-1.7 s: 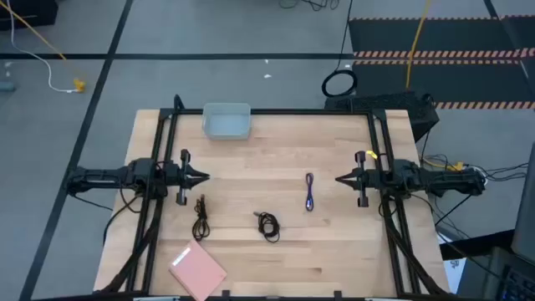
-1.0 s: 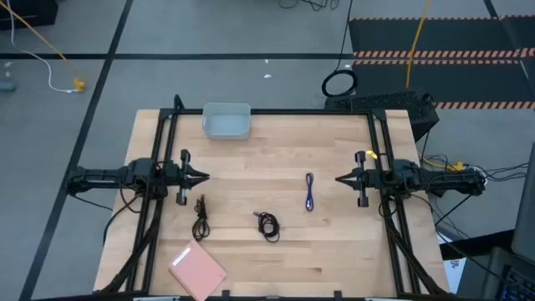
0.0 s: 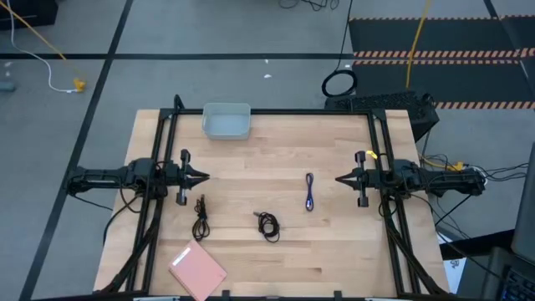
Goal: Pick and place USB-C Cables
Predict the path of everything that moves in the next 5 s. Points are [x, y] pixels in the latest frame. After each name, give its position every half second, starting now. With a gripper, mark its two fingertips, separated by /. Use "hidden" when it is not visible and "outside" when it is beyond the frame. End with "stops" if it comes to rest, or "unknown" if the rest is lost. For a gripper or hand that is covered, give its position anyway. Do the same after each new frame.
robot's left gripper: [210, 177]/[210, 179] [210, 177]/[210, 179] [210, 177]/[209, 179] [210, 177]/[210, 179] [209, 176]/[209, 178] [198, 169]/[198, 169] [189, 157]/[189, 157] [190, 155]/[189, 156] [191, 152]/[191, 153] [191, 148]/[190, 150] [198, 157]/[198, 159]
robot's right gripper: [335, 182]/[335, 182] [335, 182]/[335, 182] [335, 182]/[335, 182] [335, 182]/[335, 182] [335, 182]/[335, 182] [335, 181]/[335, 181] [335, 181]/[335, 181] [344, 171]/[344, 171] [345, 150]/[345, 150] [343, 138]/[343, 138] [332, 145]/[332, 145]

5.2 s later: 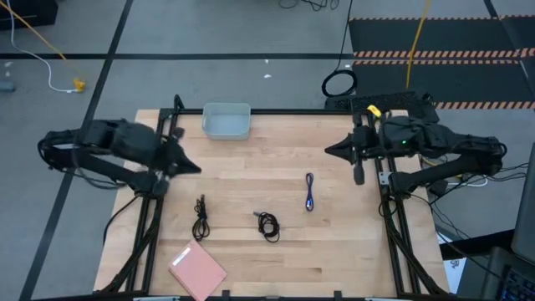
black bundled USB cable: [201, 219] [201, 219] [201, 219] [201, 219] [201, 219] [201, 219] [201, 219] [209, 211] [232, 187] [259, 167] [275, 163]
robot's left gripper: [203, 173]/[202, 174] [203, 190]/[201, 197] [194, 189]/[192, 197] [196, 191]/[194, 199] [199, 195]/[198, 203] [199, 201]/[199, 208] [202, 205]/[201, 210] [209, 205]/[209, 206] [227, 173]/[227, 174] [254, 153]/[254, 154] [271, 157]/[272, 158]
robot's right gripper: [325, 151]/[325, 151] [316, 159]/[316, 159] [315, 167]/[315, 167] [315, 167]/[315, 167] [315, 167]/[315, 167] [315, 167]/[315, 167] [314, 168]/[314, 168] [308, 168]/[308, 168] [294, 167]/[294, 167] [276, 169]/[276, 169] [281, 168]/[282, 161]

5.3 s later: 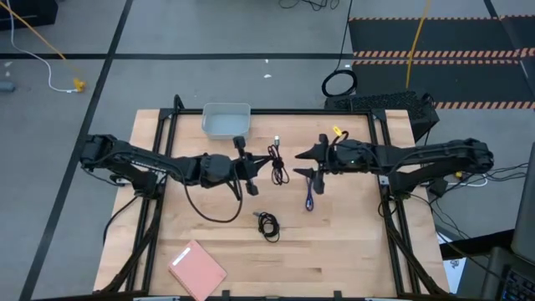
black bundled USB cable: [278, 163] [279, 166] [287, 166] [293, 168] [292, 172] [292, 176] [291, 176] [291, 176] [290, 171] [281, 155] [272, 139]
robot's left gripper: [272, 157]/[272, 157] [274, 160]/[274, 161] [274, 159]/[275, 164] [270, 166]/[272, 177] [273, 178]/[273, 195] [292, 186]/[290, 202] [294, 179]/[291, 193] [290, 178]/[288, 185] [289, 178]/[289, 179] [288, 177]/[288, 177] [275, 149]/[275, 150]
robot's right gripper: [293, 170]/[295, 158] [282, 179]/[283, 166] [284, 171]/[284, 171] [301, 172]/[301, 171] [300, 175]/[300, 174] [299, 179]/[299, 179] [299, 179]/[299, 179] [299, 179]/[299, 179] [299, 179]/[299, 178] [303, 179]/[303, 170] [317, 168]/[318, 158]

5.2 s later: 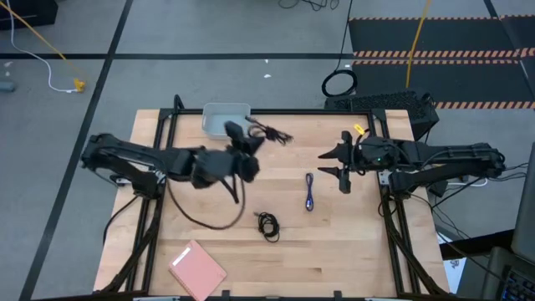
black bundled USB cable: [268, 132] [245, 114] [230, 101] [228, 98] [225, 99] [223, 104] [222, 114] [224, 119] [226, 122] [228, 125] [228, 126]
robot's left gripper: [263, 134]/[263, 136] [231, 112]/[232, 113] [217, 97]/[218, 98] [215, 95]/[215, 96] [207, 95]/[208, 96] [214, 92]/[214, 93] [217, 104]/[218, 105] [223, 112]/[223, 113] [225, 111]/[226, 112] [226, 111]/[228, 114] [228, 114]/[229, 117]

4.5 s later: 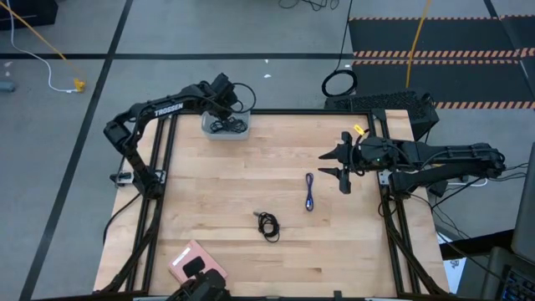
robot's left gripper: [226, 111]/[228, 114] [228, 114]/[229, 117] [230, 125]/[230, 125] [208, 142]/[208, 143] [216, 162]/[216, 163] [225, 172]/[224, 173] stops
robot's right gripper: [318, 168]/[319, 159] [318, 169]/[319, 159] [319, 169]/[320, 160] [319, 169]/[320, 159] [319, 170]/[319, 160] [319, 175]/[319, 172] [322, 191]/[322, 191] [321, 191]/[321, 191] [310, 189]/[310, 189] [315, 176]/[315, 176] [318, 178]/[318, 178]

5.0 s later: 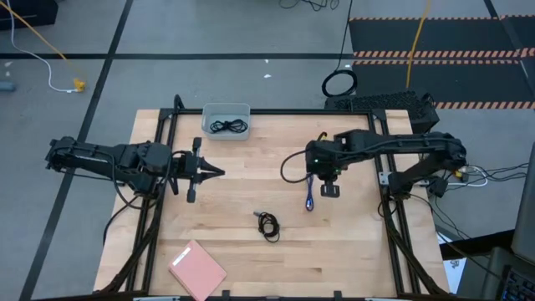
robot's left gripper: [225, 172]/[225, 174] [225, 172]/[225, 174] [225, 172]/[225, 173] [225, 171]/[225, 173] [225, 171]/[225, 173] [225, 171]/[225, 173] [230, 175]/[230, 176] [239, 177]/[238, 179] stops
robot's right gripper: [318, 178]/[318, 178] [317, 179]/[317, 179] [311, 175]/[311, 175] [307, 177]/[307, 177] [308, 173]/[309, 172] [308, 170]/[314, 167] [304, 183]/[312, 180] [306, 190]/[314, 187] [309, 189]/[312, 188] [310, 190]/[310, 189] [308, 185]/[308, 184]

